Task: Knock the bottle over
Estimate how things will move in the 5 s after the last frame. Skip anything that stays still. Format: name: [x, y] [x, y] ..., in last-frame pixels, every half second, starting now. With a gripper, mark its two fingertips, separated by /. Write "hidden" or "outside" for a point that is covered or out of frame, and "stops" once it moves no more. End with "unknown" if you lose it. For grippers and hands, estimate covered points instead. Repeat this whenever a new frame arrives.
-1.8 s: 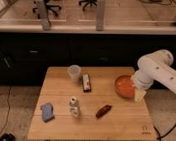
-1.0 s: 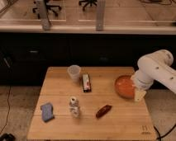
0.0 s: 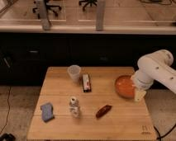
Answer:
robot's right gripper: [134, 100]/[129, 81] [134, 100]/[129, 81] [131, 101]/[125, 81] [125, 103]/[117, 83] [116, 104]/[107, 84] [109, 105]/[98, 86] [102, 106]/[91, 88] [96, 104]/[88, 92] [89, 101]/[87, 99] [86, 104]/[85, 103] [82, 106]/[80, 104]

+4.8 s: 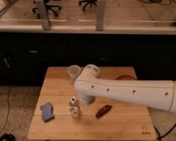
small plastic bottle with white label: [74, 107] [73, 106] [72, 106] [69, 105] [66, 104] [62, 103] [63, 99] [63, 97] stops
robot's right gripper: [84, 106]/[83, 104] [79, 106]/[78, 104] [77, 104]/[76, 102] [75, 102]/[74, 101] [73, 101]/[72, 100] [73, 100]/[72, 99] [72, 98]/[71, 96] [69, 95]/[68, 93] [68, 93]/[67, 91] [67, 91]/[66, 89] [65, 89]/[64, 88]

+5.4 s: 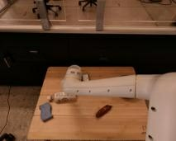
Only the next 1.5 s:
robot's right gripper: [64, 88]/[63, 87] [63, 87]/[63, 86] [62, 87]/[61, 86] [60, 86]/[59, 85]

